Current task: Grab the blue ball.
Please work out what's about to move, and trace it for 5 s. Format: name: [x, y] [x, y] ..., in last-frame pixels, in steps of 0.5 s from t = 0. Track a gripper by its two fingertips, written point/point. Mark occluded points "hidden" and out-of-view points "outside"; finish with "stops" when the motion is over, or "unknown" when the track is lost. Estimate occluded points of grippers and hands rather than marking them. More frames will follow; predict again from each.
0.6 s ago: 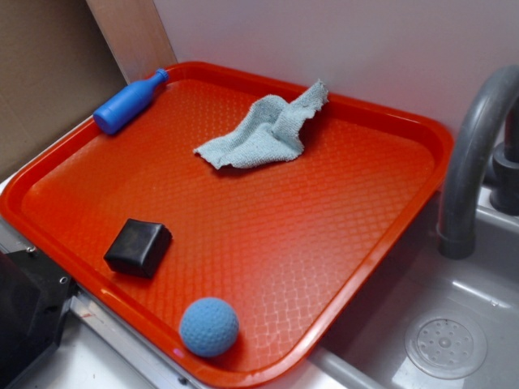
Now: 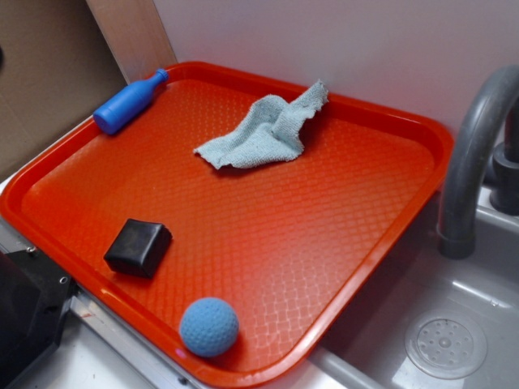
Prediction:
blue dimpled ball: [209, 327] [209, 327] [209, 327] [217, 334] [221, 327] [254, 296] [303, 260] [353, 224] [360, 221] [360, 222] [373, 208]
robot's right gripper: outside [142, 208]/[121, 267] [210, 280]/[184, 348] [233, 314]/[209, 370] [210, 306]/[188, 343] [102, 176]/[93, 195] [156, 191]/[144, 226] [179, 188]/[155, 254] [207, 175]/[180, 241] [365, 185]/[328, 243] [411, 214]/[369, 259]

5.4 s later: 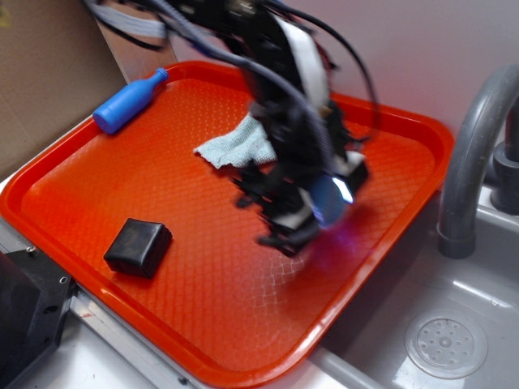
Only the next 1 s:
blue dimpled ball: [323, 200] [198, 114] [69, 38]
robot's right gripper: [362, 199]/[329, 237] [225, 110]/[209, 143] [82, 38]/[90, 64]

